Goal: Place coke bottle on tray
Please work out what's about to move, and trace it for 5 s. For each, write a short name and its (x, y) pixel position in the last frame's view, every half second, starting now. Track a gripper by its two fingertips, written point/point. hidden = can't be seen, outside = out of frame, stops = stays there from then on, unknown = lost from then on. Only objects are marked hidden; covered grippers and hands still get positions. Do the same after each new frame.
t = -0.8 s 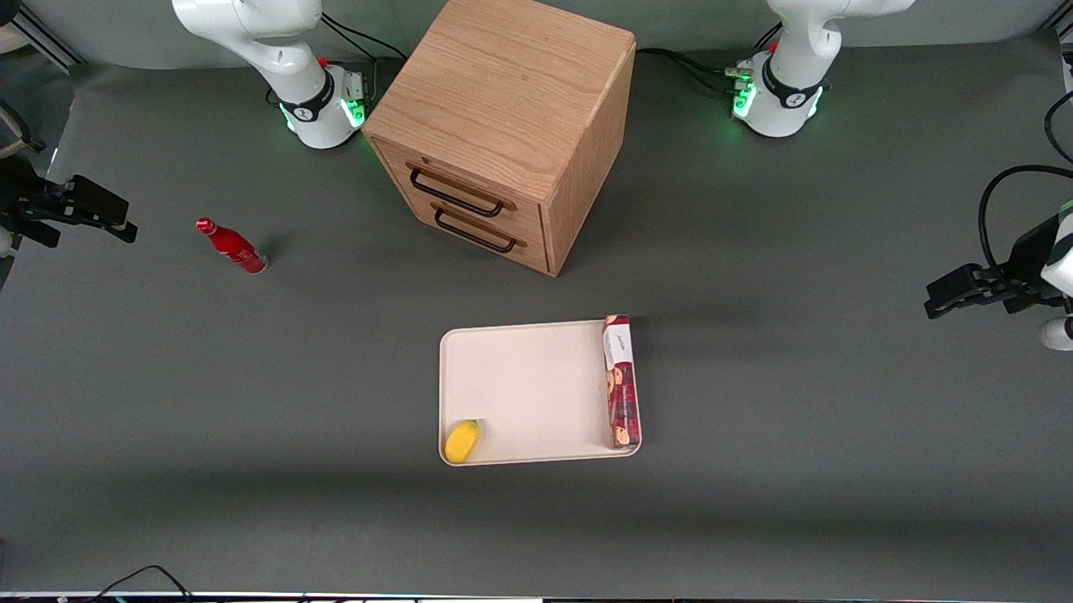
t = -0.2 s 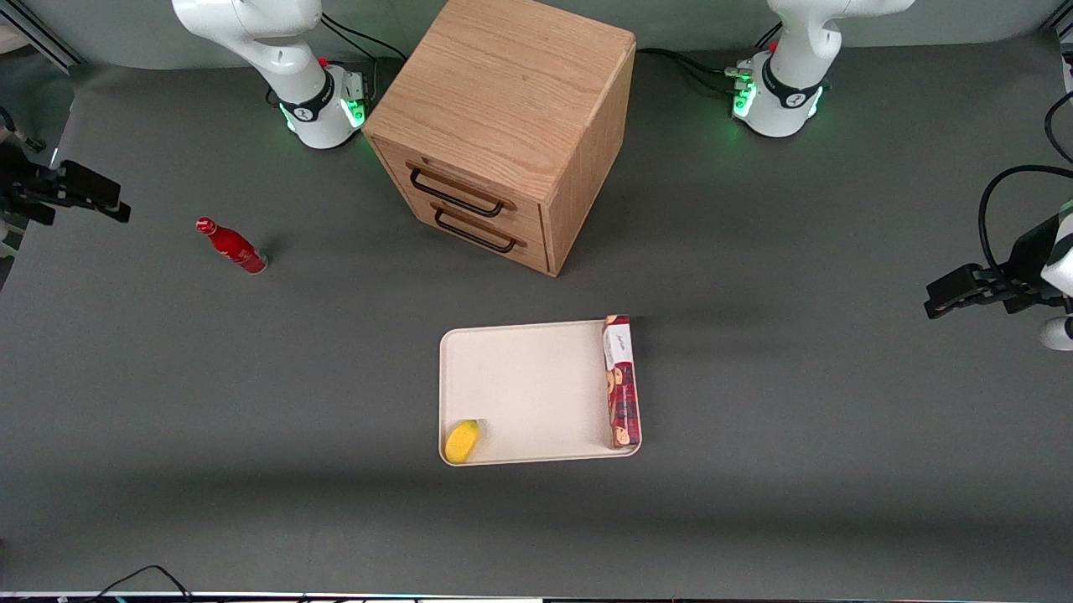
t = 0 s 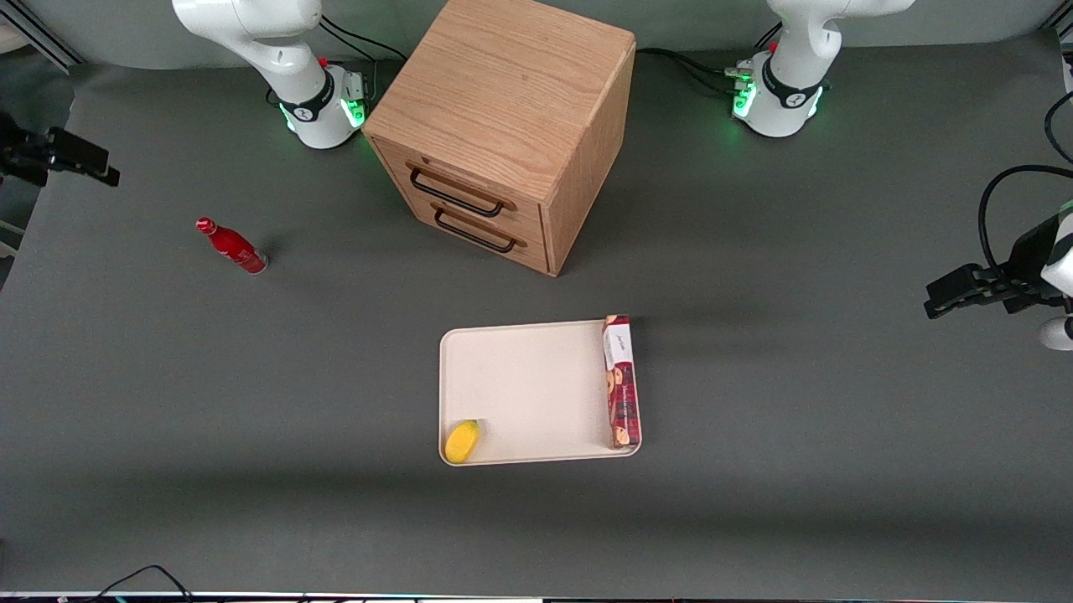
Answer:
red coke bottle: (235, 248) (235, 248) (235, 248) (235, 248) (233, 246) (202, 246) (160, 243) (308, 287) (428, 327) (455, 343) (458, 345)
gripper: (51, 182)/(117, 182) (136, 191)/(185, 190) (194, 228)/(237, 227) (199, 231)/(237, 230) (207, 228)/(222, 228) (175, 228)/(191, 227) (107, 211)/(129, 206) (280, 258)/(301, 257) (415, 312)/(432, 317) (447, 323)/(462, 330) (409, 317)/(455, 335)

